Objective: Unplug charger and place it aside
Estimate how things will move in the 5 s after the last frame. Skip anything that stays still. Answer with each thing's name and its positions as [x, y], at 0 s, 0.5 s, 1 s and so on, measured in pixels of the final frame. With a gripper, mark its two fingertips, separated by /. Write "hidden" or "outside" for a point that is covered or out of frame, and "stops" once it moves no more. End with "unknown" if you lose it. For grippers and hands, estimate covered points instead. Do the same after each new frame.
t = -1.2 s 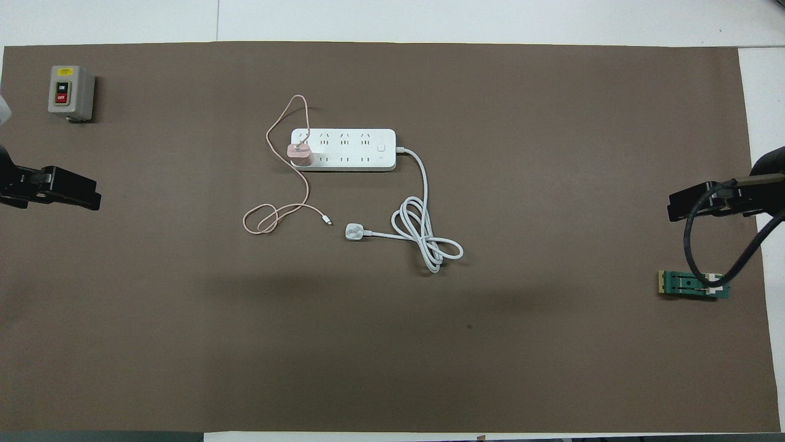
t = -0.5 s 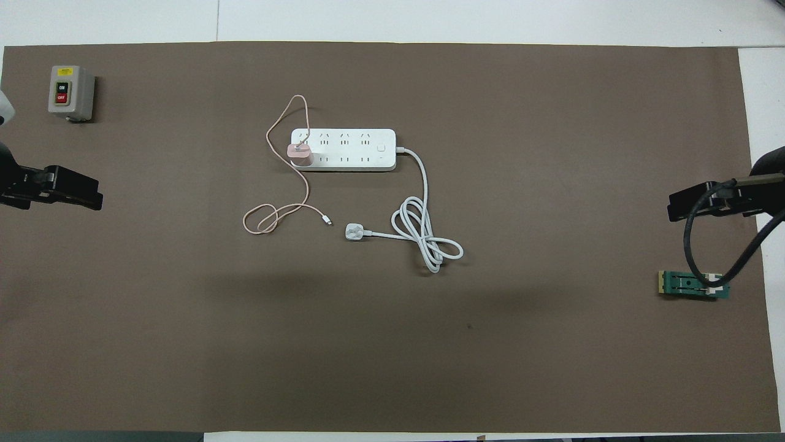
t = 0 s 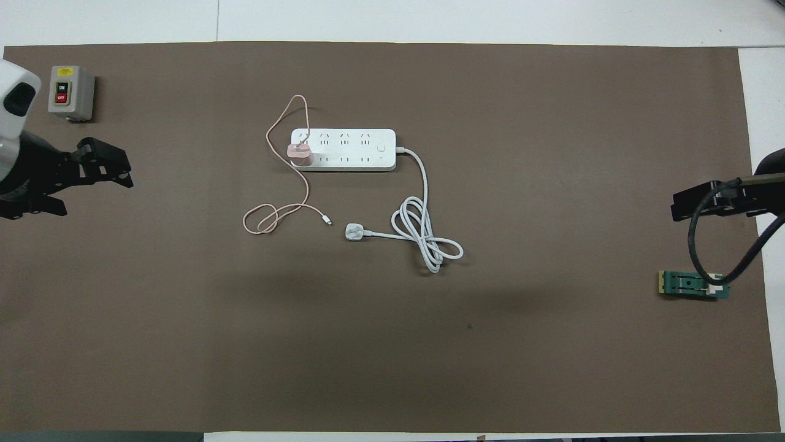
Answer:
pink charger with cable: [299, 152] [299, 152] [299, 152] [299, 152] [299, 152] [299, 152] [299, 152] [299, 152] [299, 152] [299, 152] [261, 146]
robot's left gripper: [122, 178]/[58, 205] [166, 147]/[138, 195] [227, 147]/[218, 194] [268, 137]/[267, 180] [286, 127]/[288, 170] [295, 132]/[296, 175] [300, 149]/[300, 166] [300, 150]/[300, 164] [300, 150]/[300, 164] [299, 149]/[299, 163] [247, 129]/[246, 144]
robot's right gripper: [746, 209]/[678, 212] [727, 218]/[661, 208] [532, 225]/[492, 186] [411, 220]/[391, 177] [379, 191]/[368, 149] [379, 170]/[372, 129] stops

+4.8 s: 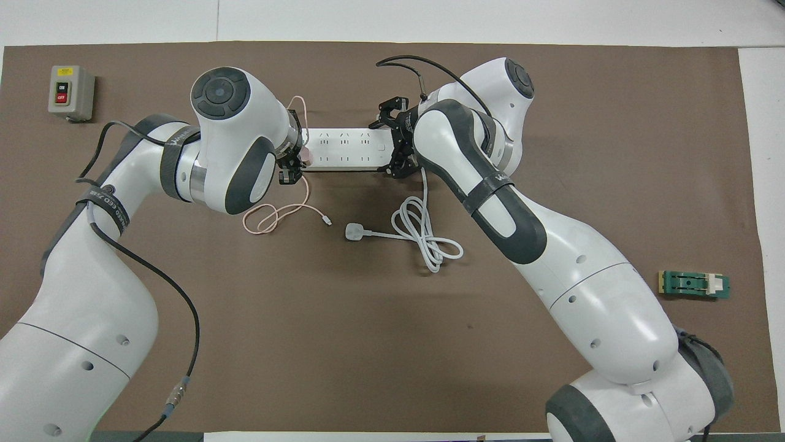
pink charger with cable: [299, 152] [204, 139] [108, 164] [46, 187] [110, 191] [154, 186] stops
robot's left gripper: [288, 140]/[288, 154] [163, 134]/[158, 150] [53, 165]/[42, 181] [66, 176]/[49, 195] [65, 162]/[21, 203] [65, 158]/[20, 199] [51, 160]/outside [36, 203]/outside [25, 225]/outside [40, 227]/outside [58, 220]/outside
robot's right gripper: [379, 168]/[372, 130] [379, 168]/[372, 130] [383, 156]/[375, 113] [463, 150]/[438, 103] [589, 154]/[540, 120] [678, 146]/[614, 140] [758, 184]/[689, 189] [769, 213]/[700, 217] stops

